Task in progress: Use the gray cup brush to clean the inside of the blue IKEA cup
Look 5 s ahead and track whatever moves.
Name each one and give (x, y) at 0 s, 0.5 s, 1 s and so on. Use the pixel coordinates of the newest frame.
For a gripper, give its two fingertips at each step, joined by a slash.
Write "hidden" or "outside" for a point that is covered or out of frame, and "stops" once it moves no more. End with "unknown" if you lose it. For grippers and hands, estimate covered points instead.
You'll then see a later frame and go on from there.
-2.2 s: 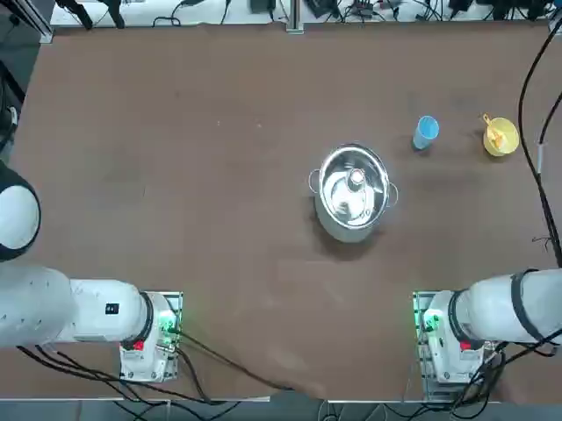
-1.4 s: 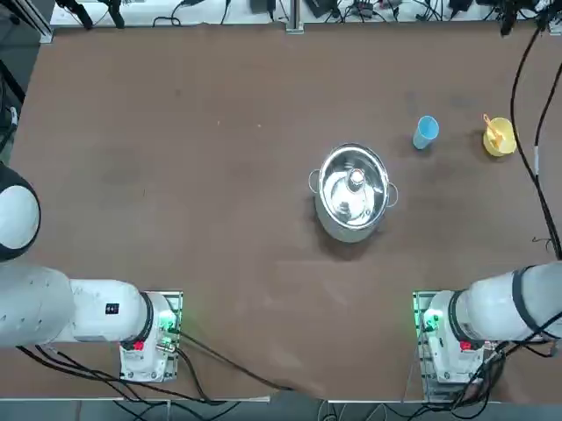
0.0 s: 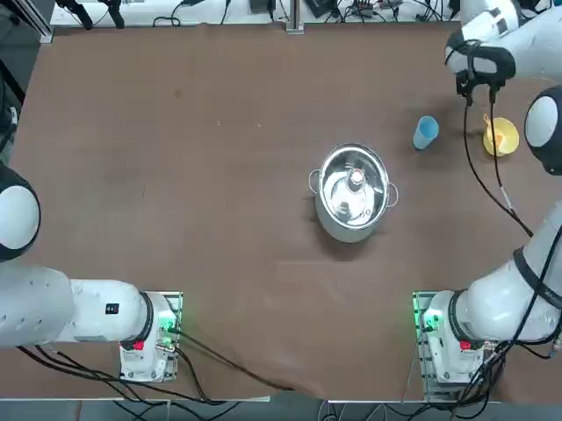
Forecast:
orange cup brush: (493, 132) (493, 132) (493, 132) (493, 132) (493, 132) (495, 132) (500, 129) (506, 112) (483, 89) (444, 81) (438, 94)
right gripper: (469, 106)/(493, 103) (471, 112)/(493, 109) (474, 118)/(493, 114) (476, 121)/(495, 117) (479, 123)/(495, 120) (485, 125)/(495, 122) (492, 119)/(497, 118) (499, 98)/(505, 97) (480, 71)/(487, 70) (448, 60)/(455, 61) (441, 75)/(448, 76)

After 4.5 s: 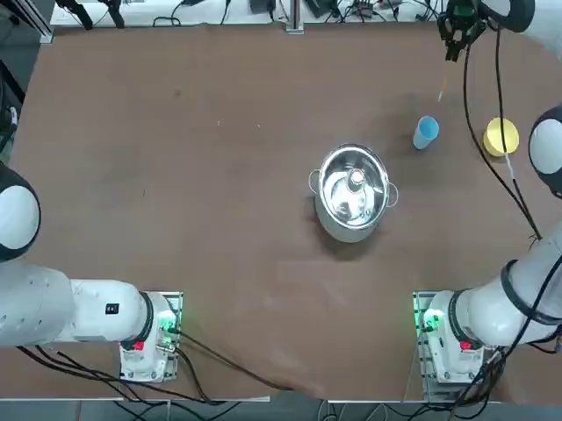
orange cup brush: (444, 81) (438, 94) (432, 108) (427, 119) (432, 126) (435, 124) (432, 126) (430, 128) (428, 127) (427, 119) (426, 111)
right gripper: (448, 60)/(455, 61) (441, 75)/(448, 76) (435, 89)/(441, 91) (430, 100)/(436, 103) (436, 110)/(442, 112) (437, 104)/(443, 107) (435, 107)/(441, 110) (433, 109)/(439, 112) (431, 109)/(437, 112) (431, 100)/(437, 103) (430, 90)/(436, 94)

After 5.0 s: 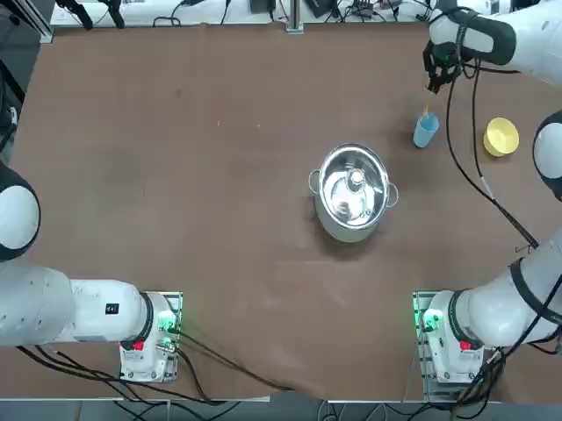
orange cup brush: (426, 111) (427, 118) (428, 126) (433, 127) (436, 117) (429, 112) (423, 114) (432, 121) (449, 112) (471, 108) (493, 118)
right gripper: (430, 90)/(436, 94) (430, 99)/(436, 102) (430, 108)/(436, 111) (436, 109)/(442, 111) (439, 99)/(445, 101) (431, 96)/(437, 98) (425, 98)/(431, 101) (433, 104)/(439, 106) (452, 94)/(458, 96) (474, 88)/(481, 90) (492, 99)/(500, 100)

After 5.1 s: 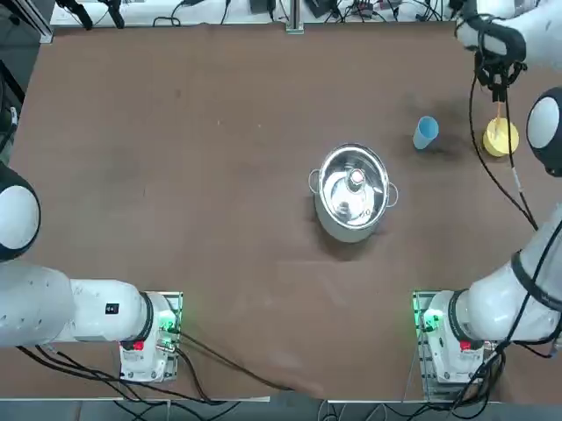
orange cup brush: (498, 120) (506, 125) (502, 131) (497, 134) (495, 130) stops
right gripper: (495, 103)/(503, 103) (505, 108)/(512, 107) (502, 116)/(509, 115) (498, 121)/(508, 120) (489, 113)/(512, 111) (485, 84)/(514, 83) (489, 51)/(521, 51) (493, 26)/(526, 27) (491, 26)/(525, 27) stops

